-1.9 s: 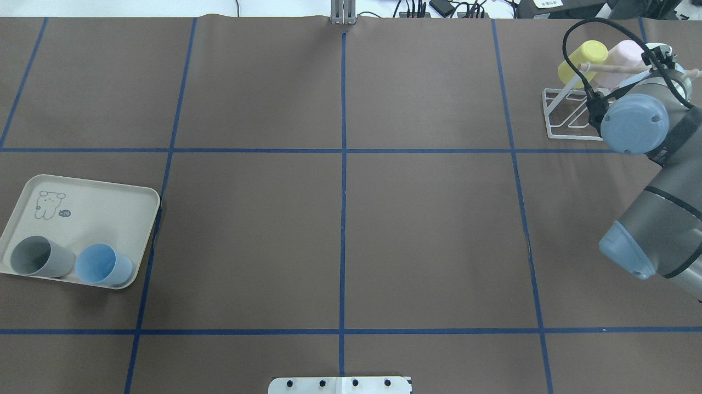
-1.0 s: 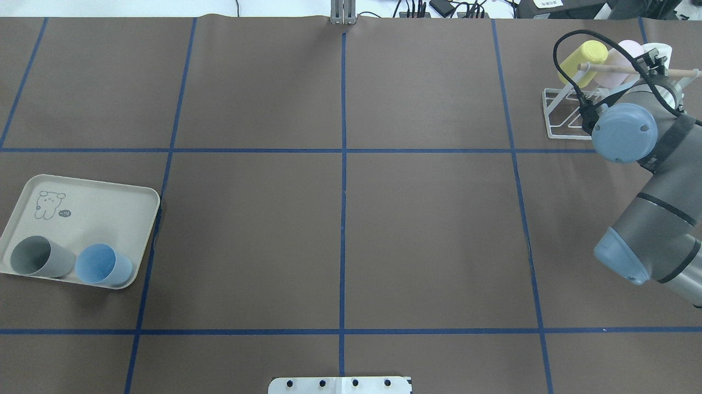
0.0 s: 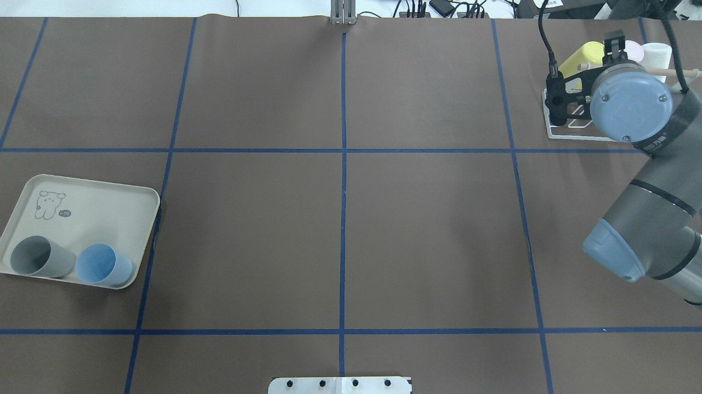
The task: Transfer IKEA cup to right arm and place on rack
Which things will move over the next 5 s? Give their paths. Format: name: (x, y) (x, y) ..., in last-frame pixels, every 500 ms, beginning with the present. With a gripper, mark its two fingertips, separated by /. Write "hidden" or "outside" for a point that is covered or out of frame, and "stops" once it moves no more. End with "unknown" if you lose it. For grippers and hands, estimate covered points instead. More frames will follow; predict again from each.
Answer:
grey cup: (42, 257) (42, 257) (42, 257) (42, 257) (42, 257) (43, 256) (44, 255) (44, 255) (44, 255) (44, 254) (52, 239)
robot's left gripper: outside outside outside/(15, 210) (1, 225)/(36, 239) (15, 235)/(37, 245) (15, 245)/(20, 248) (13, 249)/(13, 249) (8, 244)/(23, 252) (14, 240)/(31, 248) (26, 242)/(30, 244) (27, 242)/(27, 243)
robot's right gripper: (616, 97)/(612, 51) (540, 124)/(562, 79) (490, 143)/(524, 109) (481, 149)/(515, 118) (480, 151)/(514, 119) (480, 151)/(514, 119) stops

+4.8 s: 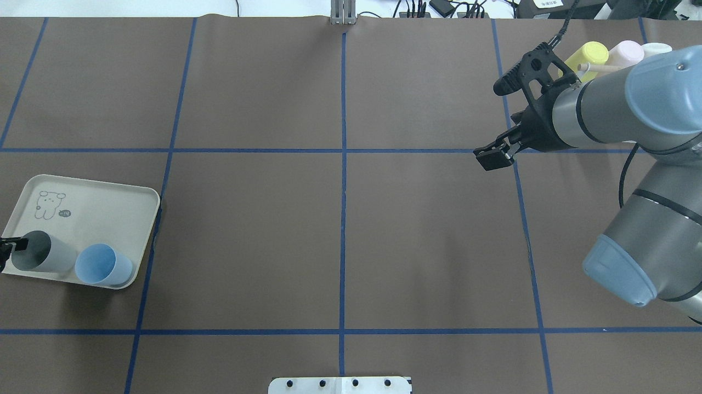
grey cup: (44, 253) (61, 223) (78, 193) (143, 169) (218, 157) (256, 172) (283, 184) (293, 188) (299, 198) (302, 198) (304, 193)
robot's left gripper: (28, 243)/(28, 243) (18, 230)/(18, 230) (33, 195)/(34, 195) (115, 153)/(115, 153) (194, 152)/(195, 152) (230, 170)/(231, 170) (257, 181)/(258, 181) (266, 183)/(267, 183) (273, 196)/(274, 196) stops
robot's right gripper: (478, 155)/(511, 123) (466, 152)/(499, 120) (416, 158)/(442, 122) (367, 192)/(390, 152) (320, 227)/(342, 183) (310, 238)/(330, 190) (306, 237)/(326, 189) (303, 236)/(323, 187) (301, 230)/(323, 182) (301, 228)/(322, 180) (300, 222)/(318, 182)

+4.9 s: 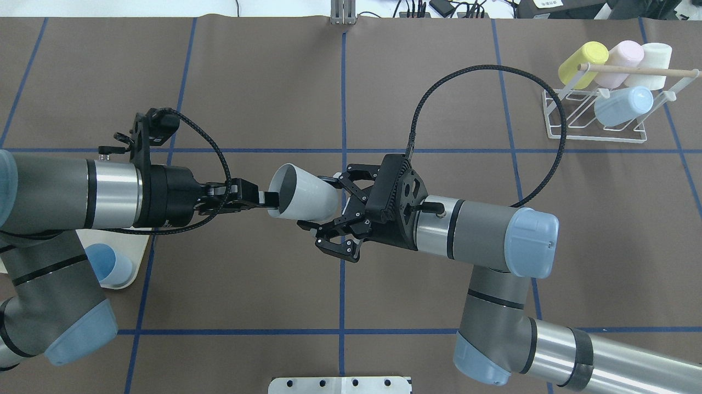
grey cup: (304, 194) (304, 191) (306, 188) (324, 163) (408, 107) (468, 70) hidden hidden hidden hidden hidden
robot's left gripper: (277, 200)/(277, 200) (277, 200)/(284, 198) (251, 187)/(277, 178) (179, 147)/(210, 145) (22, 123)/(55, 142) outside stops
robot's right gripper: (301, 224)/(320, 181) (302, 220)/(318, 183) (305, 218)/(321, 184) (321, 195)/(338, 163) (391, 138)/(407, 105) (528, 82)/(534, 42) (649, 63)/(641, 23) (664, 69)/(654, 33) (650, 80)/(640, 47) (642, 89)/(633, 57) (643, 94)/(633, 62)

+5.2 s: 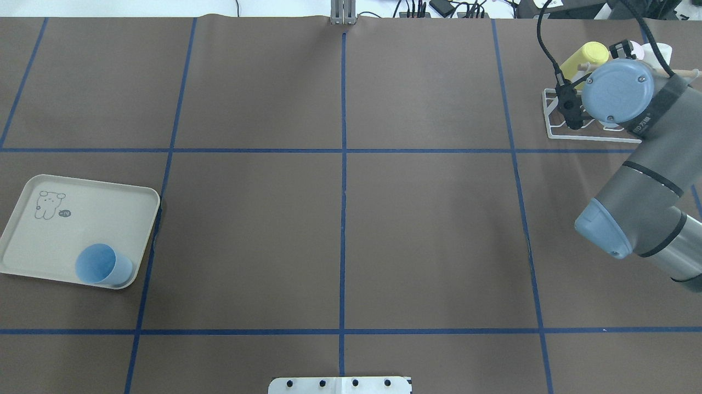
light blue cup: (104, 265) (104, 265) (104, 265) (104, 265) (104, 265) (104, 265) (104, 265) (104, 265) (111, 260) (105, 242) (124, 221)
robot's left gripper: outside outside outside outside outside (20, 182)/(55, 194) (57, 229)/(93, 238) (74, 247)/(107, 254) (92, 250)/(98, 251) (89, 238)/(90, 239) (100, 213)/(101, 213)
robot's right gripper: (640, 96)/(630, 65) (632, 102)/(620, 73) (630, 106)/(614, 70) (608, 97)/(594, 54) (553, 109)/(555, 62) (474, 128)/(500, 85) (400, 140)/(435, 104) (387, 148)/(422, 113) (388, 149)/(423, 114) (385, 152)/(420, 117) (357, 173)/(388, 136)

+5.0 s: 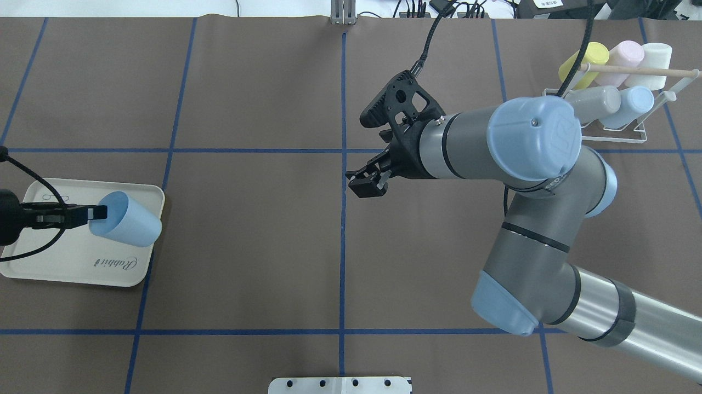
light blue cup: (126, 219) (202, 191) (243, 188) (274, 190) (286, 197) (294, 202) (295, 202) (301, 200) (355, 166) (409, 132) (474, 102)
robot's left gripper: (106, 211)/(107, 211) (184, 184)/(185, 184) (225, 173)/(226, 173) (253, 185)/(254, 185) (266, 194)/(267, 193) (273, 198)/(274, 198) (274, 200)/(275, 199) (267, 196)/(277, 193) (203, 163)/(237, 159) (74, 141)/(113, 153) outside
robot's right gripper: (352, 176)/(382, 139) (316, 207)/(339, 167) (303, 233)/(321, 188) (297, 240)/(314, 193) (296, 240)/(313, 193) (295, 240)/(312, 192) (294, 237)/(310, 194) (297, 229)/(309, 196) (308, 217)/(321, 185) (357, 174)/(374, 145) (486, 124)/(498, 87)

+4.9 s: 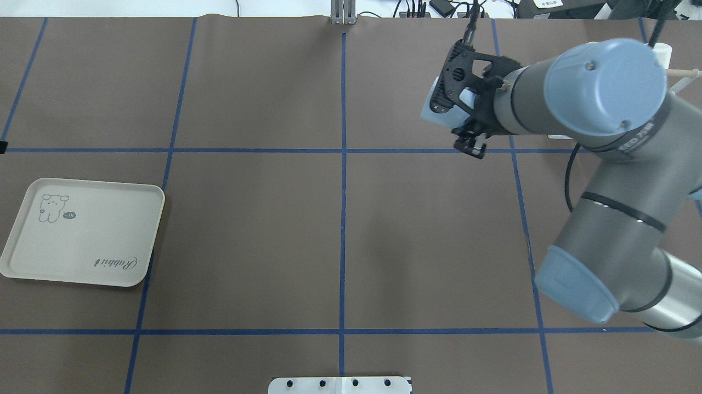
light blue cup: (452, 104) (567, 95) (657, 91) (671, 89) (686, 82) (687, 84) (683, 88) (678, 93) (672, 97) (665, 101) (660, 103)
robot's left gripper: outside/(8, 147) outside stops
robot's right gripper: (457, 133)/(471, 98) (615, 106)/(615, 67) (695, 105)/(684, 70) outside/(697, 69) outside outside outside outside/(699, 71) outside/(694, 74) outside/(680, 75) (697, 102)/(669, 67)

